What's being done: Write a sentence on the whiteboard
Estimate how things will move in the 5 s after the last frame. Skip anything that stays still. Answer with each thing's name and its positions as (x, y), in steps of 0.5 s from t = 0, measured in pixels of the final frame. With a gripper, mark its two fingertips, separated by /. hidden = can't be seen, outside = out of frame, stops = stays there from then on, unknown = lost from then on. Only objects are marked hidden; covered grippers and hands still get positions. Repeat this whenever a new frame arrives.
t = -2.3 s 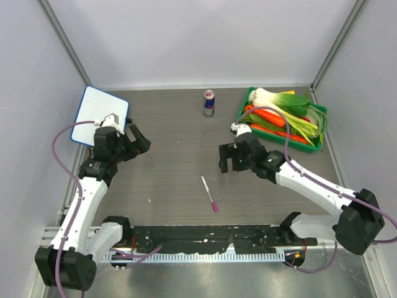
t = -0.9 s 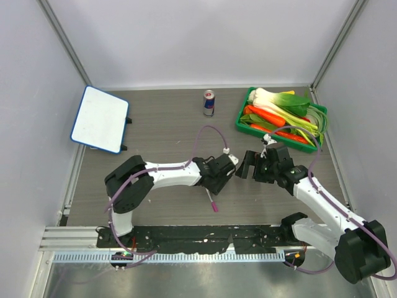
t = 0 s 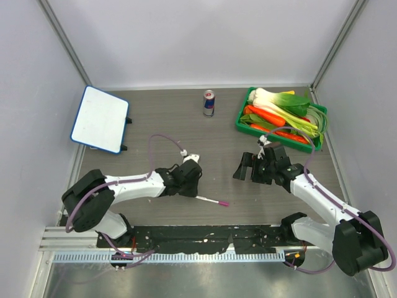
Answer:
white marker with pink cap: (210, 200) (212, 203) (213, 205) (213, 204) hidden (198, 158) (204, 152) (205, 152) (208, 147) (212, 141) (208, 142)
robot's left gripper: (192, 192)/(197, 193) (192, 198)/(208, 203) (198, 189)/(214, 202) (198, 203)/(207, 213) (203, 208)/(204, 208) (193, 173)/(193, 174) (200, 160)/(200, 160) (203, 164)/(203, 164) (198, 163)/(203, 164) (203, 161)/(206, 161) (202, 163)/(202, 163)
robot's right gripper: (234, 176)/(252, 179) (234, 176)/(252, 179) (234, 176)/(252, 179) (234, 177)/(252, 180) (233, 175)/(251, 179) (228, 165)/(244, 167) (209, 154)/(215, 155) (204, 153)/(205, 153) (206, 147)/(207, 147) (209, 145)/(209, 145) (205, 148)/(214, 149)

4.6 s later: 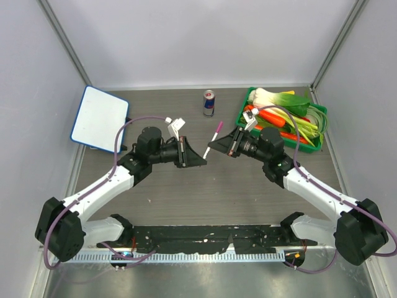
white marker with pink cap: (213, 141) (207, 142) (207, 143) (213, 146) (213, 148) (214, 148) (215, 150) (216, 153) (216, 156) (217, 159) (218, 161)
robot's left gripper: (205, 161)/(206, 161) (200, 162)/(200, 162) (197, 164)/(198, 164) (201, 167)/(201, 167) (201, 168)/(202, 168) (202, 170)/(202, 170) (202, 171)/(203, 171) (200, 169)/(203, 171) (193, 162)/(203, 166) (162, 154)/(182, 149) (133, 157)/(151, 143)
robot's right gripper: (209, 145)/(209, 145) (207, 149)/(217, 149) (210, 153)/(219, 149) (206, 157)/(209, 151) (203, 159)/(205, 154) (204, 158)/(205, 156) (204, 158)/(204, 158) (205, 161)/(206, 160) (207, 162)/(208, 161) (210, 164)/(211, 164) (211, 167)/(212, 167)

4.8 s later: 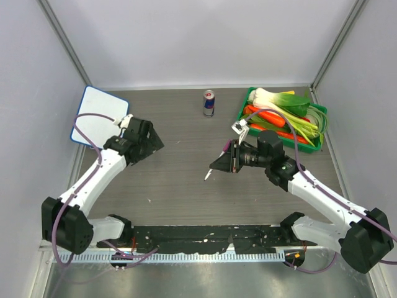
white marker with pink cap: (218, 161) (218, 162) (218, 164) (218, 165) (217, 165) (218, 165) (220, 164) (229, 160) (237, 157) stops
blue-framed whiteboard: (100, 119) (100, 119) (100, 119) (100, 119) (99, 119) (106, 122) (116, 125) (131, 129) stops
robot's left gripper: (140, 157)/(159, 145) (127, 161)/(143, 147) (122, 153)/(133, 141) (119, 155)/(128, 147) (120, 153)/(123, 150) (120, 153)/(122, 152) (135, 161)/(137, 159) (161, 168)/(162, 168) (160, 177)/(169, 173) (156, 173)/(173, 166) (149, 169)/(163, 160)
robot's right gripper: (210, 166)/(212, 165) (211, 168)/(212, 167) (211, 170)/(212, 170) (211, 171)/(213, 170) (211, 171)/(212, 170) (211, 172)/(212, 171) (212, 170)/(214, 169) (229, 158)/(231, 157) (232, 159)/(234, 159) (230, 161)/(232, 161) (228, 161)/(230, 161)

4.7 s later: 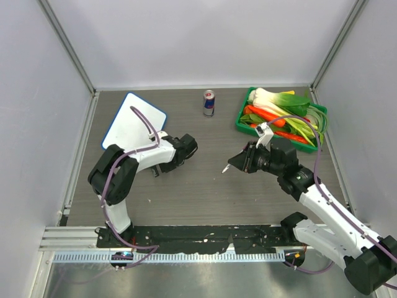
white marker with pink cap: (237, 158) (236, 159) (235, 159) (234, 160) (236, 159) (244, 155) (251, 151) stops
blue-framed whiteboard: (134, 129) (134, 129) (133, 129) (141, 126) (158, 129) (180, 137) (201, 148) (211, 159) (216, 167) stops
robot's left gripper: (154, 172)/(170, 164) (148, 168)/(162, 159) (147, 165)/(154, 160) (146, 164)/(147, 163) (156, 170)/(158, 170) (174, 179)/(176, 179) (188, 189)/(189, 189) (194, 199)/(196, 198) (194, 206)/(196, 206) (176, 208)/(197, 210) (187, 193)/(211, 199)
robot's right gripper: (229, 161)/(231, 161) (228, 162)/(230, 161) (228, 163)/(230, 163) (227, 163)/(229, 163) (229, 162)/(231, 162) (238, 158)/(240, 157) (243, 154)/(245, 154) stops

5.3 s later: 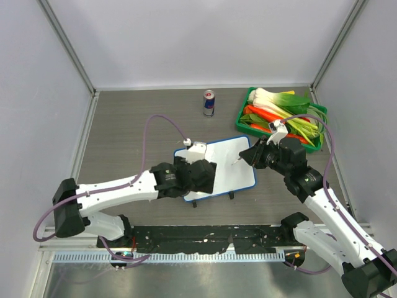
white marker with pink cap: (249, 151) (248, 150) (245, 150) (240, 149) (235, 148) (232, 148) (232, 146) stops
robot's left gripper: (187, 177)/(211, 182) (163, 162)/(183, 159) (168, 177)/(182, 171) (171, 172)/(185, 168) (182, 147)/(198, 150) (212, 153)/(223, 159) (220, 158)/(224, 160) (222, 159)/(223, 159) (219, 159)/(219, 159) (220, 160)/(220, 161) (220, 162)/(221, 162)
robot's right gripper: (241, 154)/(243, 154) (240, 154)/(242, 154) (237, 153)/(239, 153) (233, 153)/(235, 153) (224, 151)/(225, 151) (223, 151)/(224, 150) (223, 151)/(225, 150) (222, 151)/(226, 150) (221, 152)/(225, 150) (220, 153)/(222, 152) (220, 155)/(221, 155)

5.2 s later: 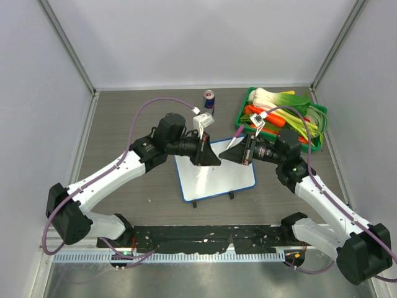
white marker with pink cap: (231, 144) (231, 145) (233, 146) (236, 148) stops
robot's left gripper: (221, 162)/(221, 163) (220, 163)/(220, 163) (220, 163)/(220, 163) (194, 149)/(211, 155) (164, 171)/(181, 168) (166, 171)/(181, 167) (165, 165)/(180, 163) (165, 168)/(180, 166) (165, 168)/(180, 168) (166, 170)/(181, 170) (166, 173)/(180, 171)
robot's right gripper: (220, 155)/(220, 155) (220, 156)/(220, 156) (221, 157)/(222, 157) (227, 153)/(228, 153) (226, 154)/(227, 154) (227, 155)/(228, 155) (227, 155)/(228, 154) stops

